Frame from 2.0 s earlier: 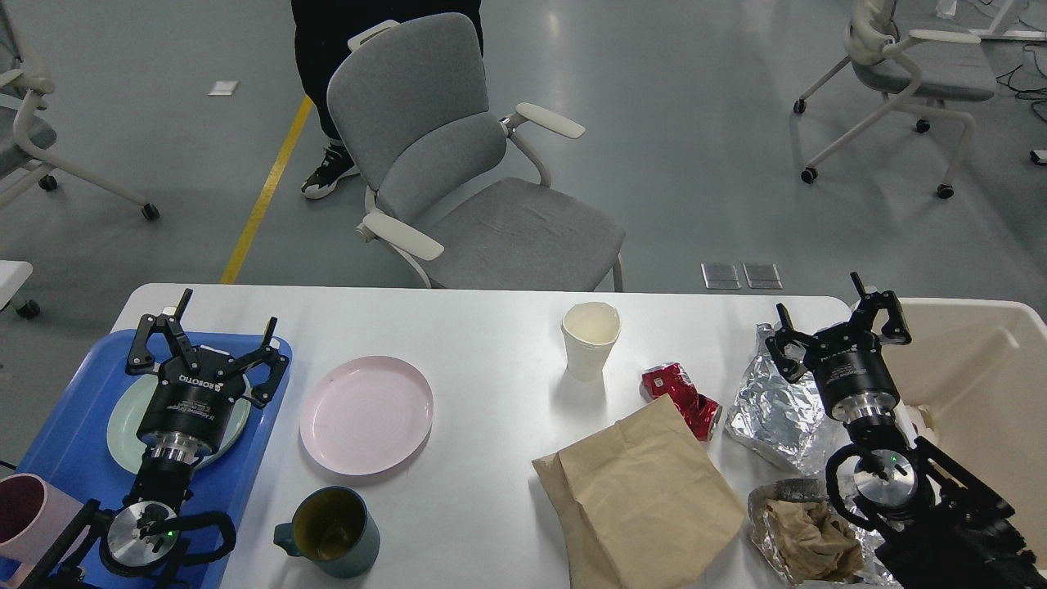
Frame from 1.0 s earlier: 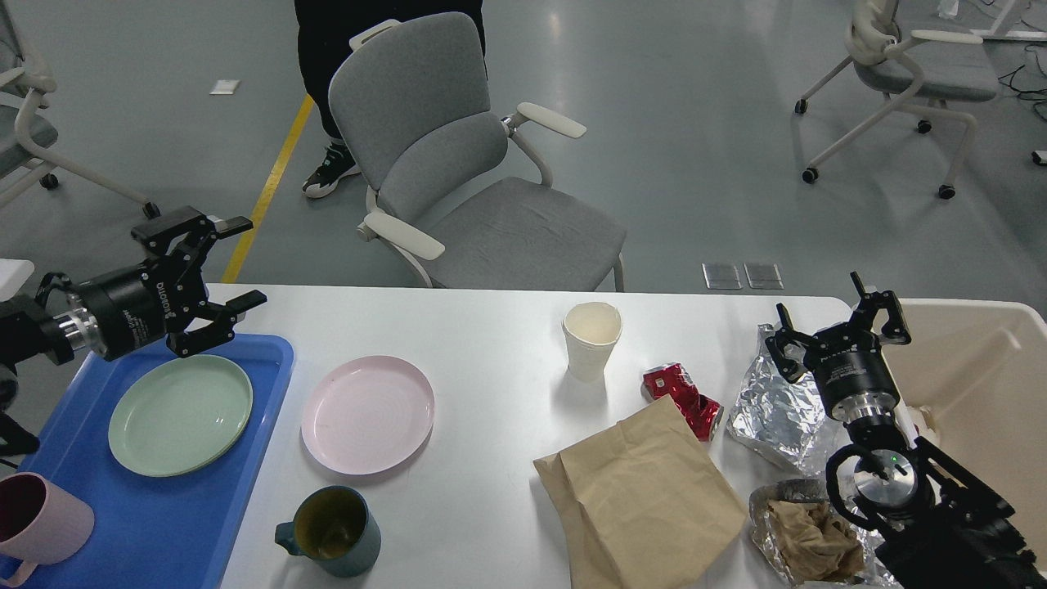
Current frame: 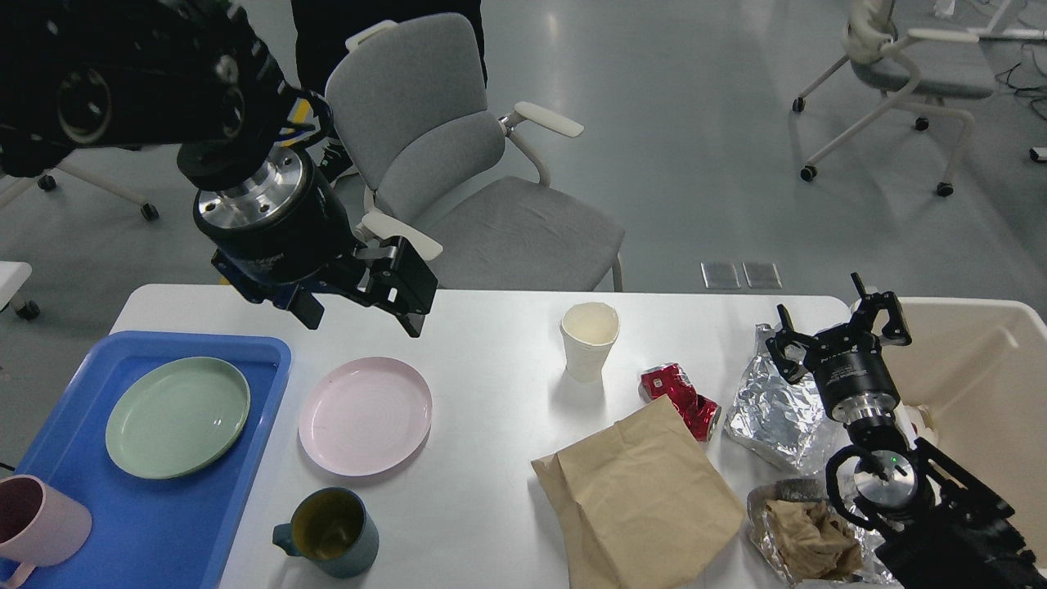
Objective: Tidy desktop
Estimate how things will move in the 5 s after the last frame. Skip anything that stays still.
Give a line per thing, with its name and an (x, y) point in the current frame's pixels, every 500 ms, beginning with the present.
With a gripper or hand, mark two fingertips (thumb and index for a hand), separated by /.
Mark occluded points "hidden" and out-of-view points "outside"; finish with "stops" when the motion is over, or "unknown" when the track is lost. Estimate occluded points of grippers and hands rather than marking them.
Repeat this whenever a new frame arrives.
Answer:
dark teal mug: (332, 532) (332, 532) (332, 532) (332, 532) (334, 531) (336, 530) (338, 527) (264, 515) (174, 502) (121, 504) (139, 520)
robot's left gripper: (418, 317)/(327, 310) (320, 287)/(206, 282) (301, 321)/(200, 338) (303, 494)/(224, 501) (343, 509)/(284, 489) (329, 515)/(319, 511) (316, 510)/(316, 510) (241, 428)/(241, 428) (155, 429)/(155, 429) (88, 495)/(88, 495) (109, 512)/(109, 512)

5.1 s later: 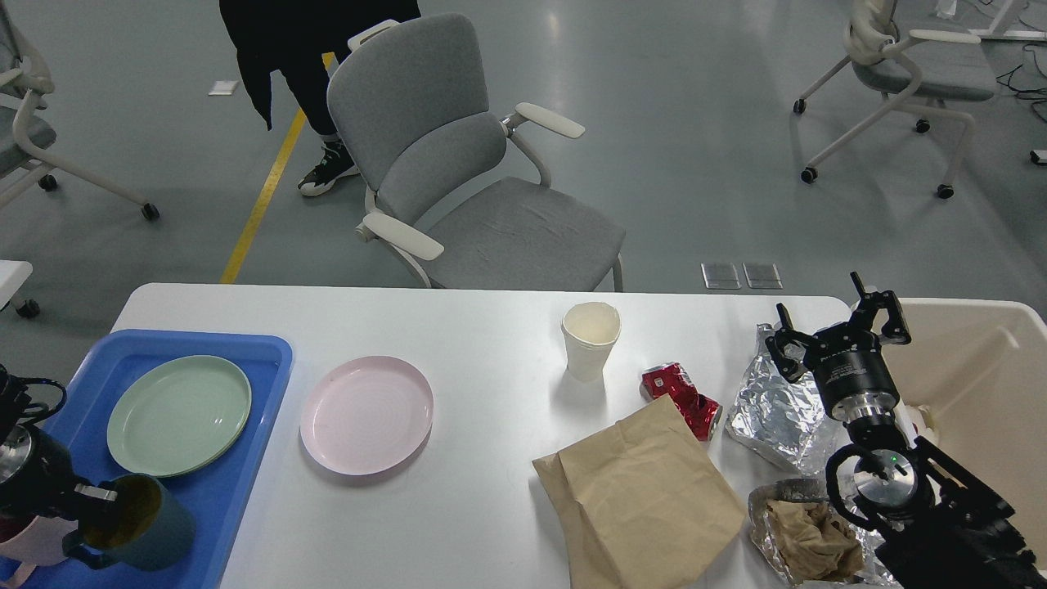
robot's left gripper: (109, 513)/(109, 513) (122, 524)/(99, 523) (150, 509)/(77, 518) (104, 531)/(99, 531) (94, 473)/(8, 491) (137, 365)/(41, 379) (317, 292)/(219, 306) (283, 342)/(207, 376) (300, 409)/(252, 457) (315, 425)/(281, 465) (318, 443)/(302, 462)

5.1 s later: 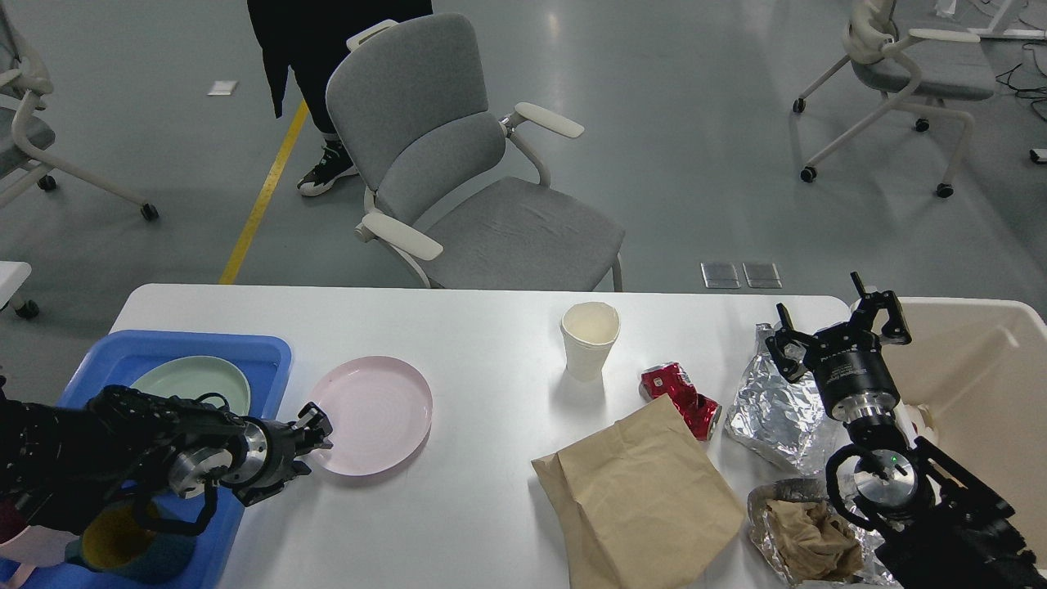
pink plate: (366, 416) (368, 415) (370, 411) (367, 398) (295, 354) (192, 345) (139, 376) (173, 394) (180, 403) stops
robot's left gripper: (318, 446)/(304, 462) (315, 455)/(311, 460) (316, 453)/(316, 453) (303, 452)/(303, 452) (222, 370)/(222, 370) (83, 394)/(83, 394) (73, 429)/(73, 429) (107, 438)/(104, 442) (126, 413)/(75, 463) (169, 249)/(171, 314) (208, 203)/(274, 238)

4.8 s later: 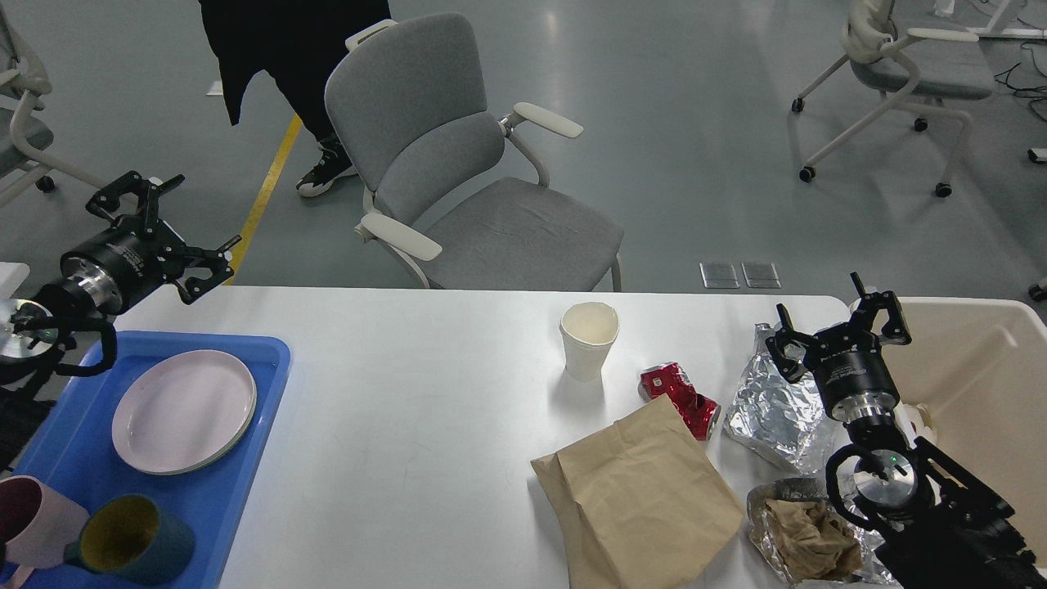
hand of person in jeans on the right: outside outside outside outside outside outside outside (936, 75)/(943, 82) (865, 51)/(871, 58) (738, 42)/(743, 50) (674, 43)/(679, 52)
robot's left gripper: (191, 191)/(245, 240) (228, 282)/(295, 308) (205, 285)/(276, 306) (167, 286)/(243, 302) (190, 284)/(264, 301) (204, 275)/(276, 289) stops
robot's right gripper: (849, 268)/(782, 297) (849, 268)/(782, 297) (849, 268)/(782, 297) (849, 268)/(782, 297) (849, 268)/(783, 297) (849, 268)/(782, 297) (849, 268)/(782, 297) (849, 268)/(782, 297) (849, 268)/(782, 297) (928, 267)/(863, 307) (884, 288)/(828, 332)

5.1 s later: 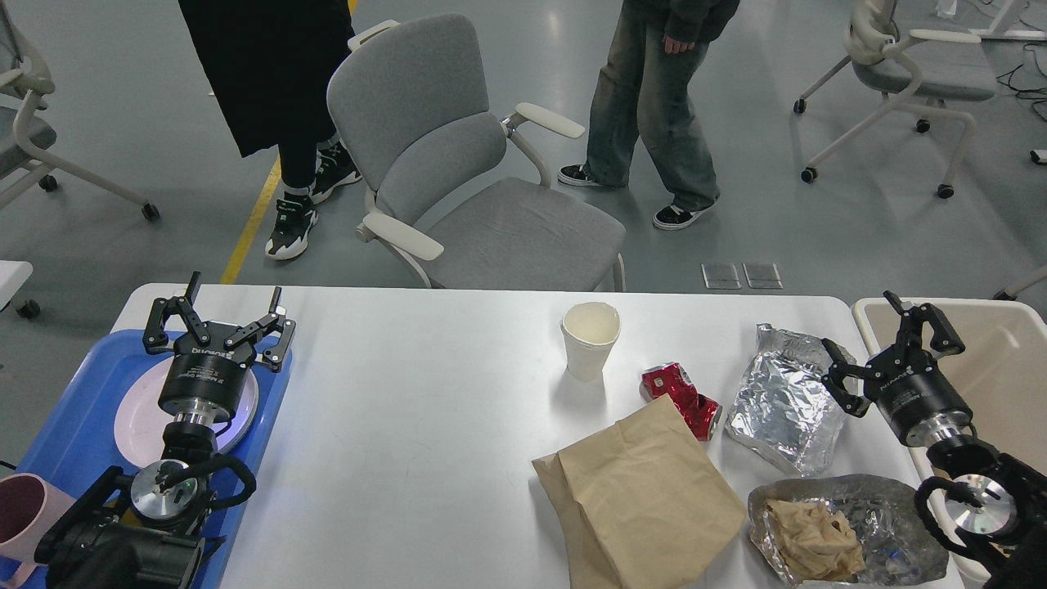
grey office chair: (474, 173) (474, 173) (476, 173) (481, 171) (493, 165) (500, 156) (498, 149) (495, 143) stops
hand of person in jeans on the right: (664, 44)/(669, 52) (552, 8)/(558, 14) (461, 15)/(467, 25) (445, 30)/(448, 47) (468, 15)/(474, 36) (490, 5)/(496, 23) (522, 3)/(528, 14) (553, 4)/(561, 18) (535, 6)/(543, 20) (517, 8)/(525, 21) (500, 8)/(507, 21)
hand of person in black on the left: outside outside outside (170, 5)/(164, 18) outside outside outside outside outside (190, 165)/(196, 185) (172, 112)/(174, 129)
hand of person in black on the right: outside outside outside outside outside outside outside (244, 11)/(252, 16) (247, 57)/(256, 66) (250, 102)/(260, 116) outside
robot's right gripper: (882, 288)/(826, 331) (924, 269)/(867, 315) (878, 245)/(875, 306) (810, 280)/(873, 311) (906, 356)/(1021, 346) (871, 356)/(989, 358) (880, 386)/(987, 401) (834, 411)/(925, 427) (757, 401)/(834, 427) (609, 397)/(673, 431) (580, 422)/(635, 465)

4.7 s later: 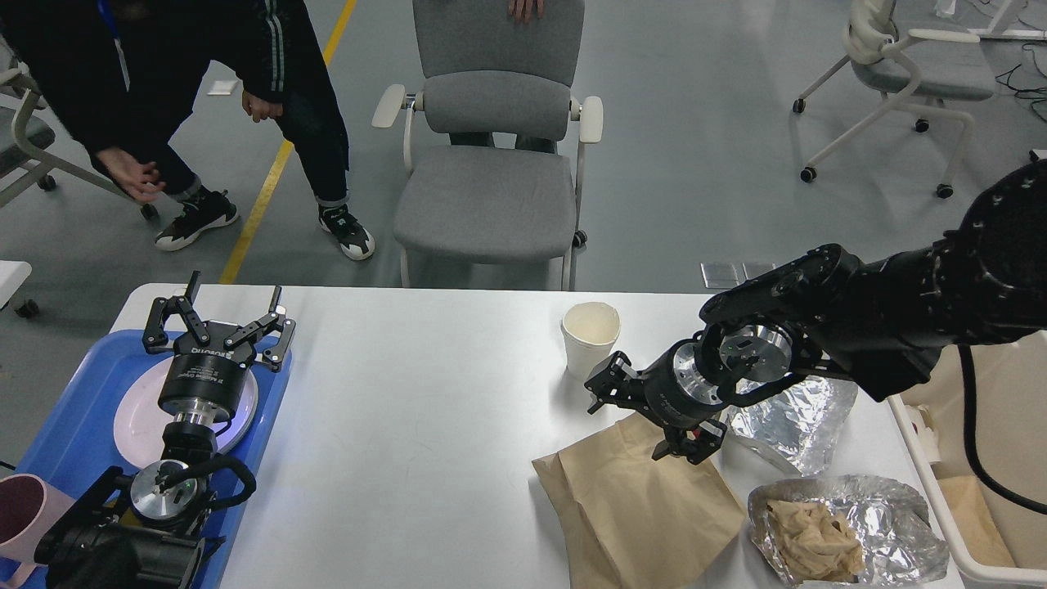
brown paper bag: (640, 497) (640, 502) (635, 505) (627, 510) (620, 513) (633, 513) (641, 514) stops
grey office chair: (489, 139) (487, 147) (481, 156) (475, 165) (469, 167) (458, 171) (450, 179) (449, 180) (455, 170) (466, 150) (471, 137)
hand of person in jeans on the left: outside outside (423, 6)/(420, 18) (414, 11)/(411, 26) (418, 17)/(410, 32) (422, 33)/(414, 47) (408, 45)/(400, 57) (402, 45)/(394, 60) (417, 33)/(412, 50) (442, 19)/(436, 33) (445, 8)/(439, 17)
hand of person in jeans on the right: (509, 8)/(517, 21) (494, 7)/(500, 20) (481, 9)/(486, 24) (474, 17)/(479, 35) (475, 18)/(481, 37) (473, 31)/(479, 49) (463, 48)/(469, 66) (460, 49)/(467, 68) (473, 36)/(480, 54) (488, 15)/(496, 30) (488, 3)/(496, 12)
hand of person in black on the left: (155, 165)/(162, 185) (184, 72)/(182, 88) (232, 24)/(226, 37) (270, 25)/(263, 38) outside outside outside outside outside outside outside
hand of person in black on the right: (245, 105)/(255, 119) outside outside outside outside outside outside outside outside (306, 3)/(313, 10) (304, 3)/(313, 9)
robot's right gripper: (597, 410)/(655, 451) (594, 443)/(652, 483) (590, 471)/(629, 494) (609, 499)/(609, 499) (588, 515)/(588, 515) (604, 489)/(604, 489) (614, 501)/(614, 501) (688, 380)/(781, 384) (697, 361)/(800, 355) (604, 425)/(691, 419) (562, 496)/(634, 485)

